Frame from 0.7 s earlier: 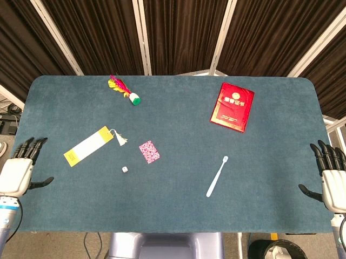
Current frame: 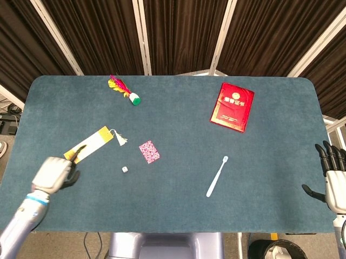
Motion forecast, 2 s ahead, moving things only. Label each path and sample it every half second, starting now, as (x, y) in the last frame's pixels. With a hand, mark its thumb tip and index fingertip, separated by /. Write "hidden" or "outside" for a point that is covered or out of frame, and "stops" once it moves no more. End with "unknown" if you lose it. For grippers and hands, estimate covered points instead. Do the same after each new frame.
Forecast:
left robot hand: (78, 172)/(85, 146) (101, 181)/(113, 162) (109, 185)/(121, 168) (112, 188)/(124, 170) (110, 193)/(122, 176)

